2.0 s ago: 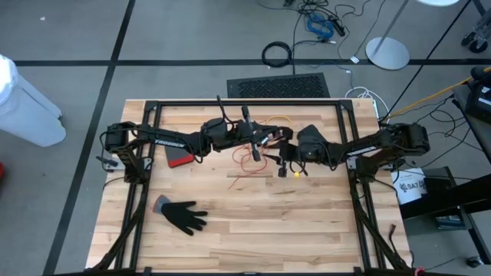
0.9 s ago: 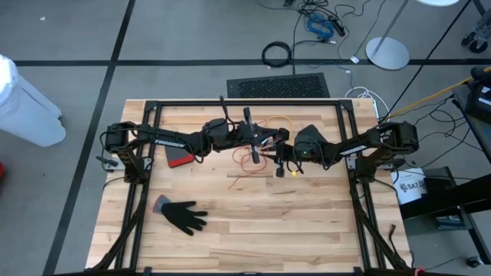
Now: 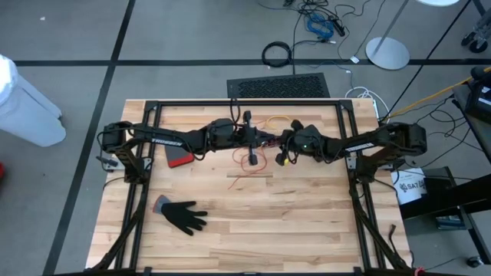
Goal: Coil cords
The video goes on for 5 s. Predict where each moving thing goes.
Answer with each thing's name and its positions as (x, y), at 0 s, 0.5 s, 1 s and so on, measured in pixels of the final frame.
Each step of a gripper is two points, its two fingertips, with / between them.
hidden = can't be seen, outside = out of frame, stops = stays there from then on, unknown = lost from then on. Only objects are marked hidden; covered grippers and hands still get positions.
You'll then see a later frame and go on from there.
red wire spool: (266, 143) (262, 141) (261, 140) (262, 137) (263, 134) (263, 131) (262, 130) (261, 131) stops
robot's left gripper: (274, 135)/(274, 135) (268, 136)/(268, 136) (265, 130)/(265, 130) (262, 125)/(262, 125) (264, 125)/(264, 125) (267, 122)/(267, 122) (269, 121)/(269, 121) (272, 120)/(272, 120) (268, 125)/(268, 125) (263, 128)/(263, 128) (259, 124)/(259, 124)
robot's right gripper: (270, 138)/(270, 138) (276, 132)/(276, 132) (275, 135)/(275, 135) (274, 138)/(274, 138) (271, 140)/(271, 140) (265, 142)/(265, 142) (257, 142)/(257, 142) (258, 142)/(258, 142) (263, 137)/(263, 137) (266, 128)/(266, 128) (266, 128)/(267, 128)

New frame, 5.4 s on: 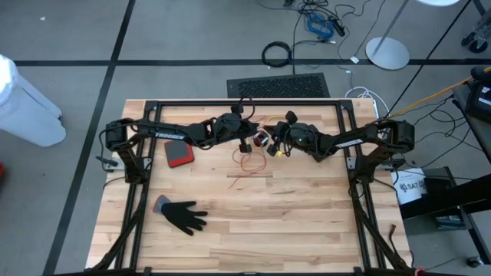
red wire spool: (259, 132) (256, 129) (254, 122) stops
robot's left gripper: (258, 123)/(258, 123) (255, 117)/(255, 117) (256, 113)/(256, 113) stops
robot's right gripper: (263, 127)/(263, 127) (255, 128)/(256, 128) (251, 132)/(251, 132) (252, 137)/(252, 137) (265, 136)/(267, 132) (273, 137)/(276, 132) (271, 136)/(274, 132) (266, 136)/(268, 133) (270, 137)/(271, 135) (269, 132)/(269, 132) (270, 126)/(270, 126)

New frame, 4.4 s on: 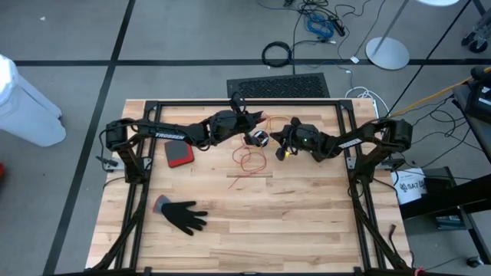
robot's left gripper: (260, 112)/(260, 112) (259, 112)/(259, 112) (258, 110)/(258, 110) (263, 114)/(263, 114) (265, 116)/(265, 116) (266, 116)/(266, 116) (264, 120)/(264, 120) (265, 126)/(265, 126) (266, 123)/(266, 123) (265, 116)/(265, 116) (266, 117)/(266, 117)
robot's right gripper: (270, 134)/(270, 134) (270, 126)/(270, 126) (257, 134)/(257, 134) (253, 138)/(253, 138) (252, 138)/(252, 138) (247, 137)/(247, 137) (246, 143)/(246, 143) (244, 144)/(244, 144) (244, 142)/(244, 142) (245, 142)/(245, 142) (247, 140)/(247, 140)

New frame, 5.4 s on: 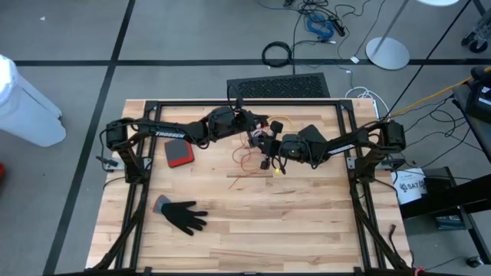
robot's left gripper: (268, 116)/(268, 116) (268, 114)/(268, 114) (268, 112)/(268, 112) (268, 108)/(268, 108) (267, 105)/(267, 105) (267, 99)/(267, 99) (269, 108)/(269, 108) (261, 120)/(261, 120) (257, 122)/(257, 122) (260, 117)/(260, 117) (265, 115)/(265, 115)
robot's right gripper: (251, 140)/(251, 140) (250, 139)/(250, 139) (249, 139)/(249, 139) (253, 140)/(253, 140) (254, 144)/(255, 144) (253, 138)/(253, 138) (260, 134)/(260, 134) (267, 136)/(267, 136) (265, 132)/(265, 132) (256, 130)/(256, 130) (251, 131)/(251, 131)

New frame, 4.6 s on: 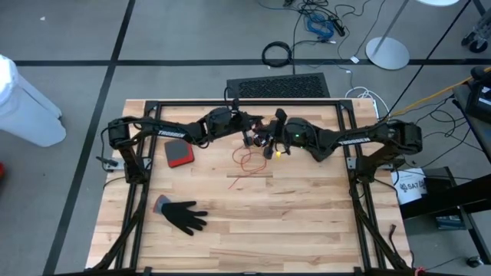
red wire spool: (256, 124) (260, 121) (263, 117) (264, 115) (263, 113) (262, 111) (261, 111) (261, 116) (259, 121) stops
robot's left gripper: (262, 117)/(262, 117) (265, 113)/(265, 113) (263, 105)/(263, 105) (262, 102)/(262, 102) (262, 101)/(262, 101) (260, 99)/(260, 99) (260, 100)/(260, 100) (261, 103)/(261, 103) (260, 114)/(260, 114) (257, 112)/(257, 112) (261, 113)/(261, 113)
robot's right gripper: (253, 131)/(253, 131) (251, 130)/(251, 130) (254, 123)/(254, 123) (253, 126)/(254, 125) (255, 126)/(256, 126) (261, 130)/(262, 129) (264, 131)/(264, 130) (268, 125)/(268, 125) (270, 121)/(270, 121) (268, 120)/(268, 120) (262, 123)/(262, 123)

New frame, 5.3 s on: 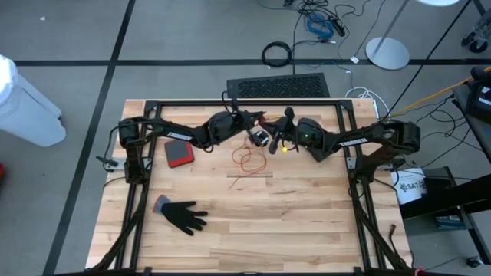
red wire spool: (259, 120) (262, 118) (264, 116) (263, 118) (260, 123) (257, 128) (252, 134) (249, 131) (252, 125) stops
robot's left gripper: (263, 111)/(263, 111) (263, 108)/(263, 108) (262, 104)/(262, 104) (265, 106)/(265, 106) (268, 113)/(268, 113) (260, 117)/(260, 117) (256, 128)/(256, 128) (253, 124)/(253, 124) (257, 115)/(257, 115) (258, 118)/(258, 118) (256, 119)/(256, 119)
robot's right gripper: (260, 124)/(260, 124) (258, 125)/(258, 125) (258, 127)/(258, 126) (257, 129)/(258, 128) (260, 127)/(261, 126) (267, 127)/(268, 126) (265, 130)/(265, 130) (269, 130)/(269, 130) (258, 128)/(258, 128) (257, 130)/(257, 130) (262, 128)/(262, 128)

